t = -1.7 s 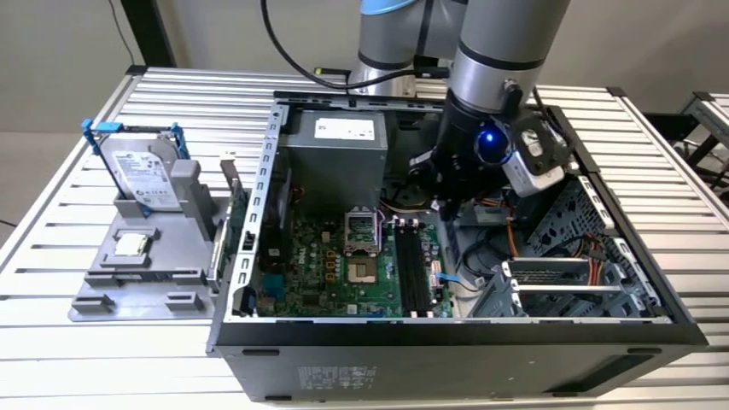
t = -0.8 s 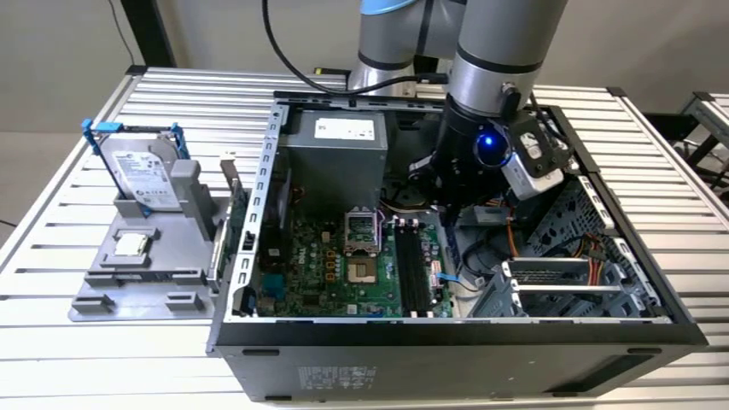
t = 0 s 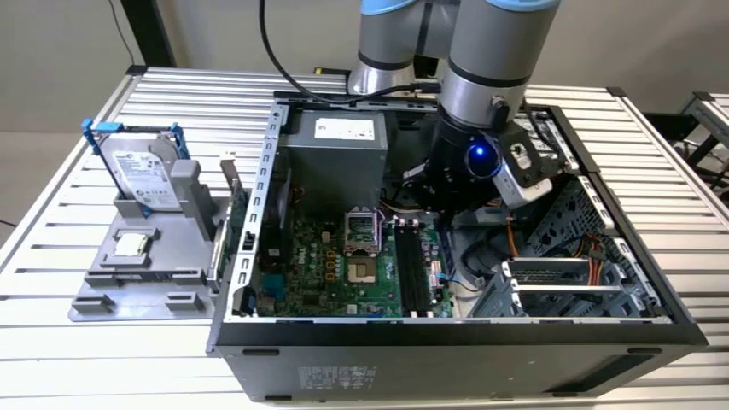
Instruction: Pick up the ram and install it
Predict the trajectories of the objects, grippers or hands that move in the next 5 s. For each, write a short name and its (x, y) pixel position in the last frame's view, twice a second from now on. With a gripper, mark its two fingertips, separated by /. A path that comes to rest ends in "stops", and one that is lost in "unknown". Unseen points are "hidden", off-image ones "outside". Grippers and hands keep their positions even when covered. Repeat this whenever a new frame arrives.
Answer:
RAM stick: (442, 238) (441, 243) (440, 247) (439, 248) (436, 251) (433, 253) (431, 256) stops
gripper: (441, 227)/(441, 227) (438, 231)/(438, 231) (437, 235)/(437, 235) (437, 236)/(437, 236) (434, 239)/(434, 239) (429, 243)/(429, 243) (428, 246)/(428, 246) stops

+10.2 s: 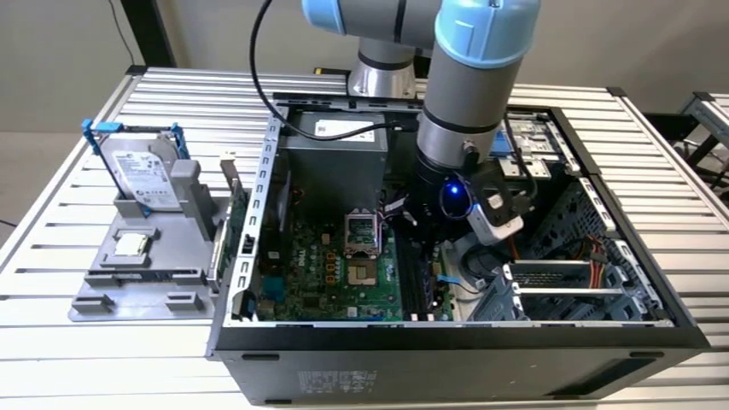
gripper: (423, 256)/(423, 256) (422, 259)/(422, 259) (422, 259)/(422, 259) (454, 253)/(393, 254) (453, 253)/(393, 254) (458, 245)/(395, 245) (462, 235)/(398, 235) (466, 228)/(399, 227) (431, 235)/(431, 235) stops

